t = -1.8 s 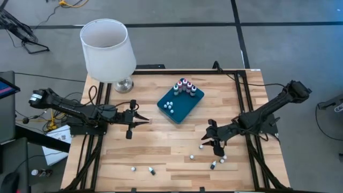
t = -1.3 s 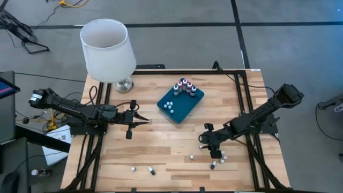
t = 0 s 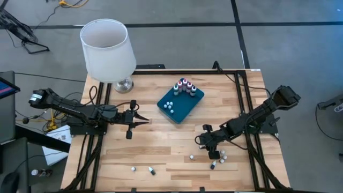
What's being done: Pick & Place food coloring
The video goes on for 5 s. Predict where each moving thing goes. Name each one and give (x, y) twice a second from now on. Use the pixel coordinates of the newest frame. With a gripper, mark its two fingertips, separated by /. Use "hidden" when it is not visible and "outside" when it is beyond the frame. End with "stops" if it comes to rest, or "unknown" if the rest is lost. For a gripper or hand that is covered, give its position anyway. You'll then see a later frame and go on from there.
small white-capped food coloring bottle: (201, 147) (200, 146) (199, 146) (195, 142) (185, 122) (178, 111) (175, 106) stops
robot's right gripper: (201, 148)/(201, 145) (201, 147)/(201, 145) (201, 147)/(200, 146) (195, 141)/(195, 139) (186, 122)/(185, 121) (178, 112)/(178, 110) (175, 104)/(175, 103) stops

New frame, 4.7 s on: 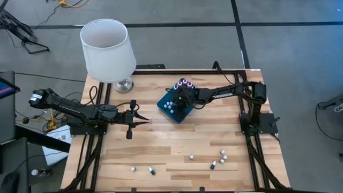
robot's left gripper: (149, 120)/(149, 122) (149, 120)/(149, 122) (149, 120)/(149, 122) (149, 120)/(149, 122) (149, 120)/(149, 122) (149, 120)/(149, 122) (149, 120)/(149, 122) (149, 119)/(149, 121) (149, 122)/(148, 124) (151, 132)/(150, 134) (143, 155)/(143, 157)
robot's right gripper: (174, 106)/(175, 104) (175, 106)/(175, 105) (175, 106)/(175, 104) (174, 107)/(174, 105) (175, 108)/(175, 106) (175, 109)/(176, 105) (173, 107)/(173, 104) (173, 109)/(173, 105) (194, 122)/(194, 117) (209, 137)/(208, 133) (211, 141)/(210, 136)

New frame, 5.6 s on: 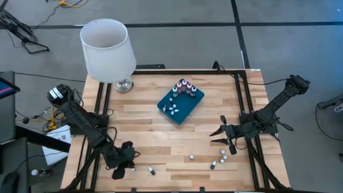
small white-capped food coloring bottle: (133, 169) (133, 169) (133, 169) (134, 169) (134, 167) (134, 166) (147, 150) (162, 130) (166, 116) (169, 106) (169, 106)
robot's left gripper: (135, 166)/(134, 167) (134, 166)/(134, 169) (134, 167)/(133, 171) (134, 167)/(133, 171) (136, 164)/(135, 169) (135, 165)/(135, 167) (146, 151)/(145, 153) (163, 129)/(163, 131) (169, 103)/(169, 105) stops

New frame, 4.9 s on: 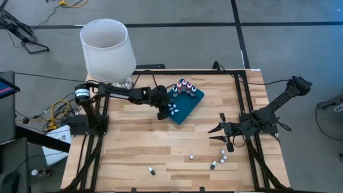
robot's left gripper: (170, 105)/(170, 107) (168, 104)/(169, 106) (168, 105)/(169, 107) (168, 104)/(169, 108) (168, 104)/(169, 108) (172, 103)/(172, 105) (172, 105)/(172, 106) (174, 123)/(173, 124) (176, 128)/(175, 129) stops
robot's right gripper: (209, 138)/(208, 133) (209, 138)/(208, 133) (209, 138)/(208, 133) (209, 138)/(208, 133) (209, 138)/(208, 133) (209, 138)/(208, 133) (209, 138)/(208, 133) (212, 142)/(212, 138) (223, 150)/(222, 146) (224, 154)/(224, 150) (224, 154)/(224, 150)

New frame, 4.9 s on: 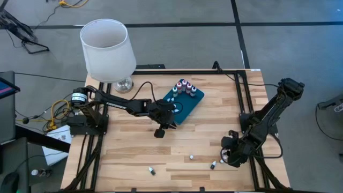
small white-capped food coloring bottle: (222, 152) (222, 152) (221, 150) (220, 149) (217, 146) (203, 131) (192, 113) hidden hidden hidden hidden
robot's left gripper: (176, 127)/(176, 129) (176, 127)/(175, 129) (176, 127)/(175, 129) (176, 127)/(175, 129) (176, 125)/(176, 127) (170, 115)/(170, 116) (164, 114)/(164, 116) stops
robot's right gripper: (224, 154)/(224, 150) (222, 153)/(222, 149) (223, 153)/(223, 149) (223, 152)/(223, 150) (218, 146)/(218, 145) (204, 132)/(204, 130) (193, 114)/(193, 112) (184, 103)/(185, 102) (183, 104)/(184, 103) stops

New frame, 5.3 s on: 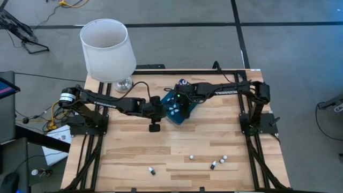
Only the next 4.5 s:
robot's left gripper: (164, 115)/(164, 117) (165, 117)/(165, 119) (168, 120)/(168, 121) stops
robot's right gripper: (180, 107)/(181, 102) (193, 114)/(193, 109) (211, 138)/(211, 134) (224, 156)/(223, 151) (227, 159)/(226, 155) stops

